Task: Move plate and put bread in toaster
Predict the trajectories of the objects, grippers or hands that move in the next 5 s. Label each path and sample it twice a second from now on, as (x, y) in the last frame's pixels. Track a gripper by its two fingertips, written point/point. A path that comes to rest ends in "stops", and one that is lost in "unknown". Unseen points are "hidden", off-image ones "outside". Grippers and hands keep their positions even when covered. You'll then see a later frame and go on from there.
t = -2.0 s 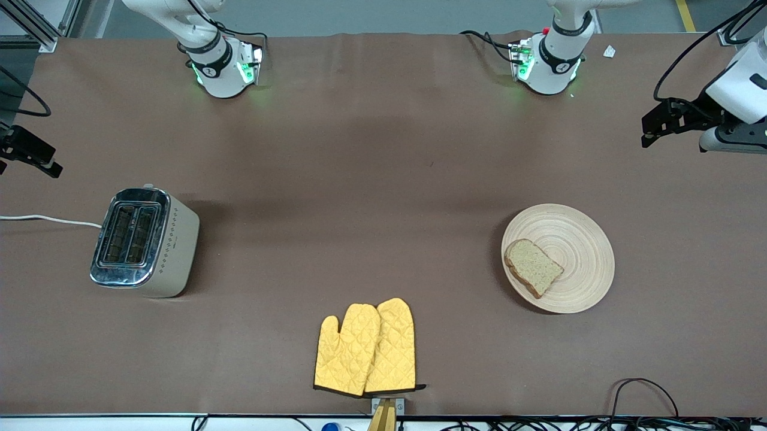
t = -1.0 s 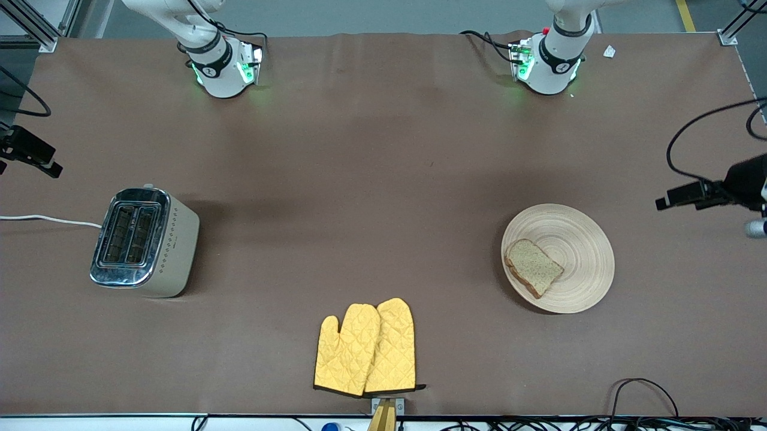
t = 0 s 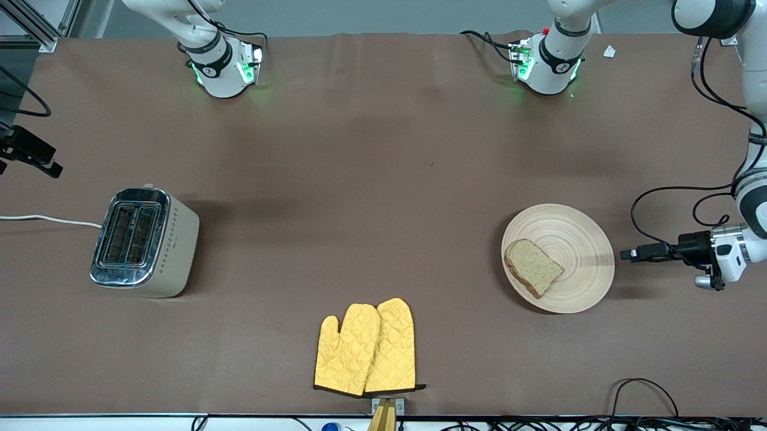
round wooden plate: (557, 259) (557, 259) (557, 259) (551, 260) (544, 261) (528, 263) (481, 267) (434, 271) (394, 261) (363, 242) (361, 238)
slice of bread: (533, 267) (533, 267) (533, 267) (526, 269) (518, 270) (501, 273) (454, 277) (406, 283) (368, 276) (340, 257) (338, 251)
robot's left gripper: (622, 256)/(631, 259) (607, 259)/(613, 261) (605, 258)/(608, 260) (607, 259)/(609, 260) (606, 258)/(607, 259) (585, 264)/(585, 265) (546, 267)/(546, 268) (492, 267)/(493, 268) (449, 252)/(450, 253) (411, 233)/(413, 234) (409, 230)/(411, 231)

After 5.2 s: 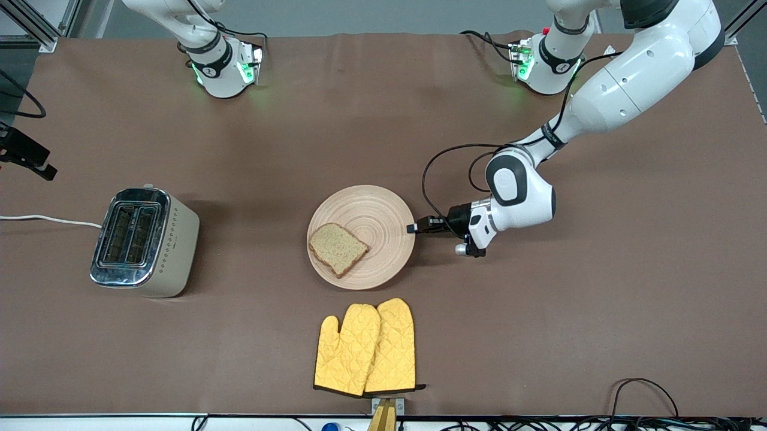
slice of bread: (338, 249) (343, 249) (343, 249) (343, 249) (343, 249) (343, 249) (343, 249) (343, 249) (346, 250) (333, 253) (293, 249)
robot's left gripper: (407, 229)/(411, 230) (410, 236)/(424, 238) (452, 269)/(464, 267) (503, 286)/(522, 286) (565, 273)/(592, 277) (587, 252)/(618, 265) (596, 235)/(626, 255) (614, 228)/(647, 247) (623, 206)/(664, 215) (635, 179)/(686, 182) (651, 161)/(704, 163)
robot's right gripper: outside/(51, 175) (16, 173)/(67, 176) (83, 182)/(130, 182) (220, 225)/(260, 226) (286, 244)/(321, 244) (303, 240)/(328, 240) (305, 240)/(326, 240) (310, 240)/(327, 239) (318, 240)/(320, 239) (315, 241)/(316, 241) (269, 232)/(270, 232)

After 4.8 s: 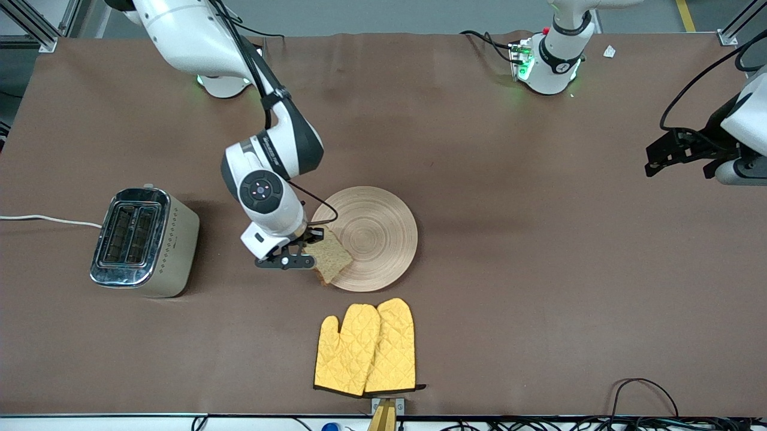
slice of bread: (326, 255) (257, 243) (176, 233) (137, 231) (99, 229) (101, 229) hidden hidden hidden (132, 233) (132, 233)
robot's left gripper: (649, 172)/(702, 174) (649, 155)/(702, 156) (640, 158)/(691, 156) (635, 153)/(684, 148) (630, 155)/(677, 147) (627, 157)/(676, 151) (633, 159)/(684, 156) (630, 157)/(680, 154) (630, 157)/(681, 154) (632, 157)/(683, 153) (632, 151)/(684, 148)
robot's right gripper: (299, 239)/(301, 239) (225, 228)/(226, 227) (139, 219)/(141, 218) (89, 219)/(91, 218) (69, 219)/(71, 219) (79, 220)/(81, 219) (89, 219)/(90, 218) (103, 220)/(107, 219) (102, 228)/(137, 222) (79, 209)/(130, 207) (46, 184)/(97, 184)

